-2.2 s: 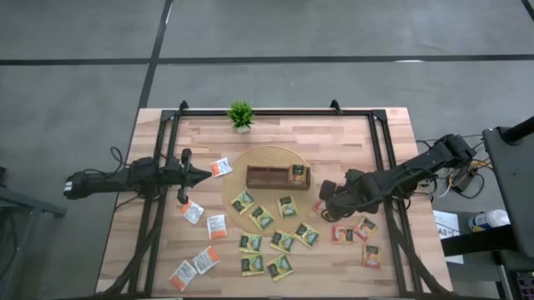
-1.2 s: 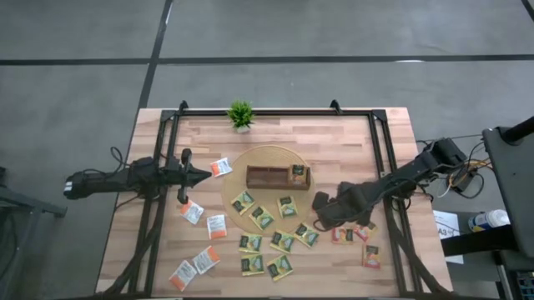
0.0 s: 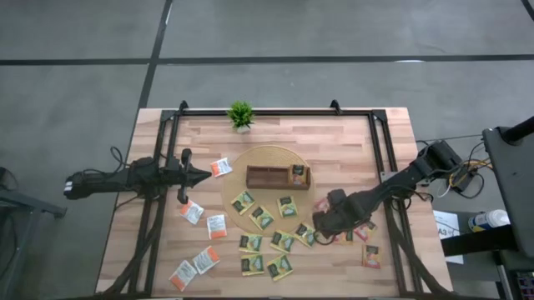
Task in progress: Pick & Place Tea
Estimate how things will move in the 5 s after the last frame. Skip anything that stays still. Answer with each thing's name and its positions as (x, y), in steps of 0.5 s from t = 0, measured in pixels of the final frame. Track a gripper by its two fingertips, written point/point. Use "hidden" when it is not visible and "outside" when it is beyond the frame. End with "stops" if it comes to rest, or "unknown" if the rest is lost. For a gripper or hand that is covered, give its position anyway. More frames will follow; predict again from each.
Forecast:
robot's right gripper: (332, 219)/(335, 218) (330, 215)/(332, 213) (329, 212)/(329, 209) (330, 216)/(326, 209) (326, 219)/(319, 209) (326, 222)/(319, 213) (331, 222)/(323, 213) stops

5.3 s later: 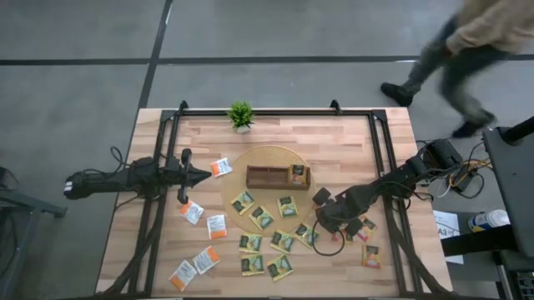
robot's right gripper: (329, 216)/(328, 215) (328, 210)/(328, 210) (326, 210)/(326, 210) (324, 211)/(324, 211) (326, 212)/(326, 212) (326, 213)/(326, 213) (329, 219)/(325, 215) (329, 218)/(323, 212) (327, 216)/(324, 214) (327, 209)/(327, 209) (318, 196)/(318, 196)

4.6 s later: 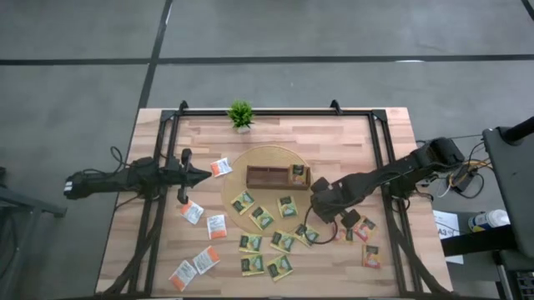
robot's left gripper: (212, 176)/(212, 176) (212, 176)/(212, 176) (212, 176)/(212, 176) (212, 176)/(212, 176) (212, 176)/(212, 176) (212, 176)/(212, 176) (212, 176)/(212, 176) (212, 171)/(212, 171) (209, 164)/(209, 164) (204, 157)/(204, 157) (220, 146)/(220, 151)
robot's right gripper: (327, 207)/(327, 207) (315, 192)/(315, 192) (310, 172)/(310, 172) (304, 169)/(304, 169) (304, 158)/(303, 158) (307, 158)/(307, 158) (304, 165)/(304, 165) (304, 166)/(304, 166) (300, 162)/(300, 162) (299, 162)/(299, 162) (296, 161)/(296, 161)

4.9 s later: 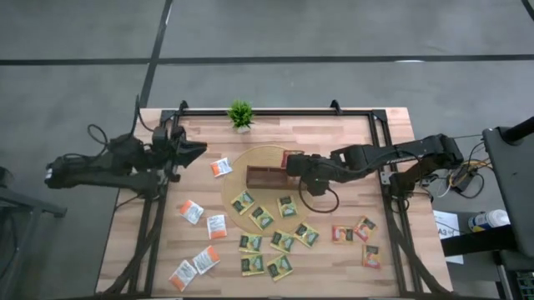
red tea bag: (292, 162) (290, 161) (288, 160) (287, 160) (287, 160) (287, 160) (287, 158) (286, 155) (285, 152) stops
robot's left gripper: (217, 148)/(217, 151) (242, 149)/(242, 159) (263, 150)/(264, 160) (271, 157)/(274, 166) (276, 157)/(280, 165) (280, 158)/(282, 162) (281, 160)/(281, 160) (277, 155)/(277, 155) (273, 148)/(273, 148) (276, 144)/(276, 145) (275, 152)/(275, 152)
robot's right gripper: (297, 161)/(297, 161) (293, 161)/(293, 161) (292, 161)/(292, 161) (292, 161)/(292, 161) (292, 161)/(292, 161) (292, 161)/(292, 161) (291, 159)/(291, 159) (292, 155)/(292, 155) (299, 150)/(300, 143) (295, 154)/(299, 144) (294, 153)/(298, 142)

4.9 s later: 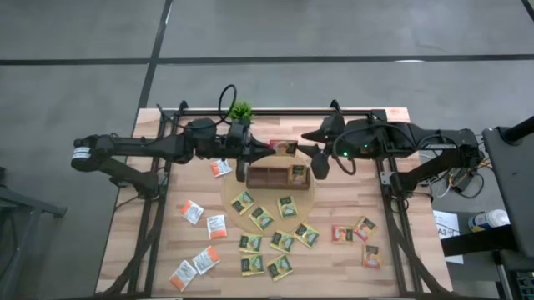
red tea bag: (284, 148) (283, 151) (283, 152) (284, 155) (291, 162) (297, 163) (297, 167) (296, 171) stops
robot's left gripper: (275, 150)/(275, 150) (275, 152)/(275, 153) (275, 153)/(275, 153) (275, 149)/(275, 154) (266, 152)/(266, 163) (253, 150)/(252, 161) (247, 154)/(247, 165) (239, 153)/(238, 164) (229, 149)/(227, 161) stops
robot's right gripper: (296, 148)/(301, 138) (288, 158)/(291, 147) (289, 156)/(289, 156) (290, 160)/(290, 160) (299, 164)/(299, 164) (305, 164)/(305, 164) (305, 170)/(305, 170) (305, 169)/(305, 169) (303, 168)/(303, 168) (302, 169)/(302, 169) (307, 171)/(307, 171)

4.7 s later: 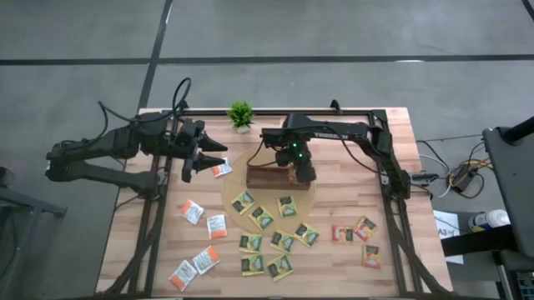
robot's right gripper: (304, 170)/(304, 170) (307, 170)/(307, 170) (308, 170)/(307, 166) (303, 168)/(302, 162) (302, 163)/(301, 158) (300, 164)/(300, 159) (300, 158)/(300, 153) (302, 162)/(302, 157) (304, 166)/(304, 162) (302, 169)/(302, 168) (305, 168)/(305, 168)

